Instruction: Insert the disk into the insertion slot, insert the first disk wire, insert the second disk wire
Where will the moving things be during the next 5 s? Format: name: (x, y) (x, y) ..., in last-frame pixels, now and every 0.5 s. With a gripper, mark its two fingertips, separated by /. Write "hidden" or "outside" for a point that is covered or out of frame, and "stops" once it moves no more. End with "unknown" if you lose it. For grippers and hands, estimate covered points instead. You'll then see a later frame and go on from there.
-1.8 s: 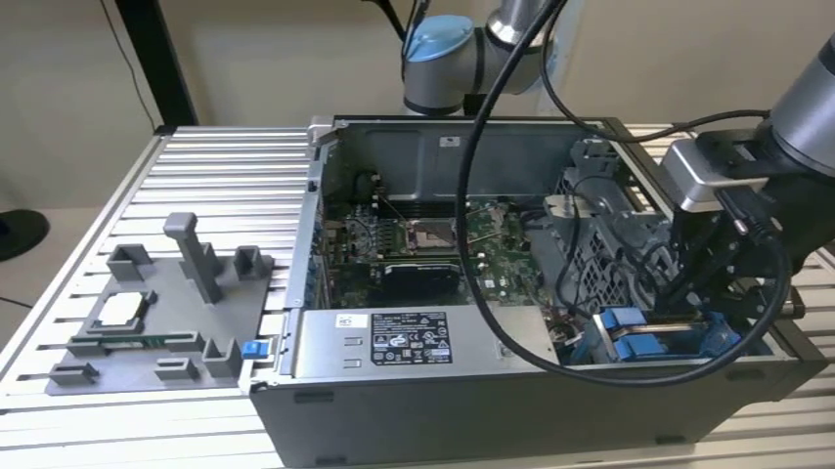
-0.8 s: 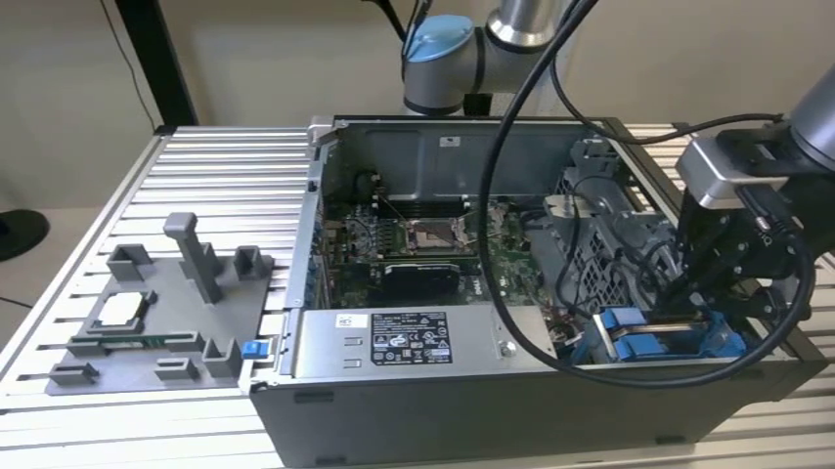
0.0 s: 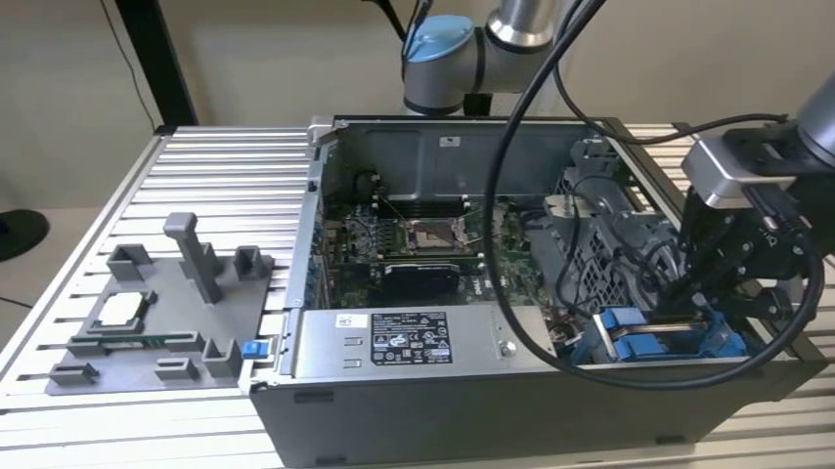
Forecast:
gripper: (679, 299)/(679, 299) (682, 301)/(682, 301) (682, 301)/(682, 301) (682, 301)/(682, 301) (682, 301)/(682, 301) (682, 302)/(682, 302) (682, 302)/(682, 302) (681, 303)/(681, 303) (675, 282)/(696, 321) (668, 256)/(710, 338) (668, 249)/(710, 331)

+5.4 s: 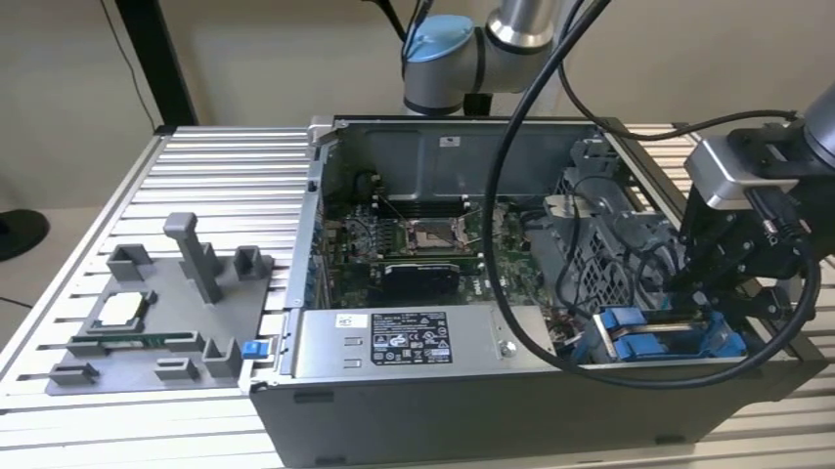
gripper: (669, 247)/(709, 329) (673, 236)/(714, 320) (681, 223)/(724, 307) (684, 216)/(728, 301) (681, 209)/(724, 295) (678, 211)/(721, 297) (675, 214)/(718, 299) (676, 215)/(719, 301) (675, 218)/(718, 304) (670, 220)/(713, 306) (681, 272)/(681, 272)

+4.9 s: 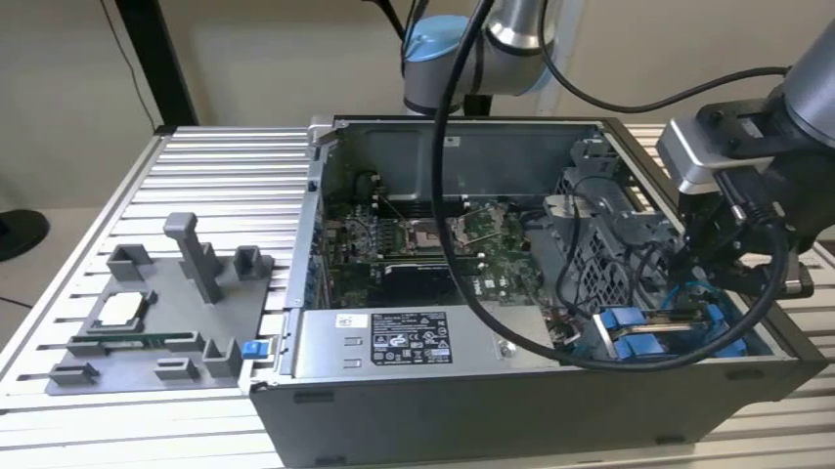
gripper: (682, 270)/(682, 270) (684, 282)/(684, 282) (682, 289)/(682, 289) (682, 290)/(682, 290) (678, 291)/(678, 291) (677, 295)/(677, 295) (676, 300)/(676, 300) stops

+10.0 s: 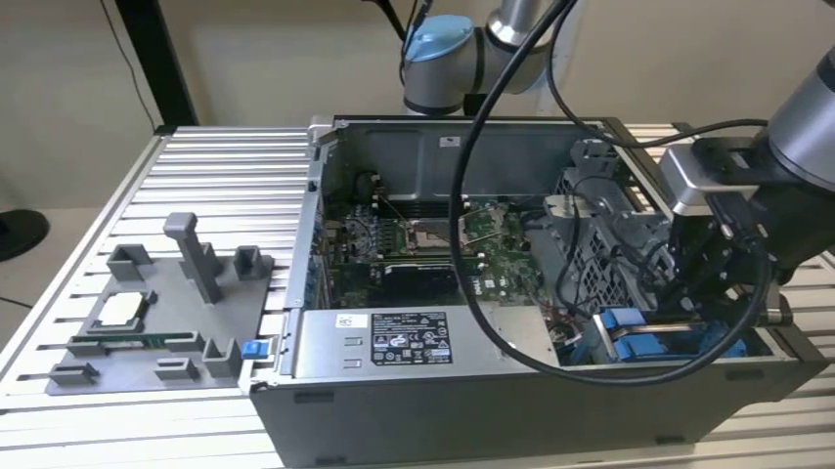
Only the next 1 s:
gripper: (669, 307)/(669, 307) (661, 256)/(698, 339) (671, 240)/(710, 324)

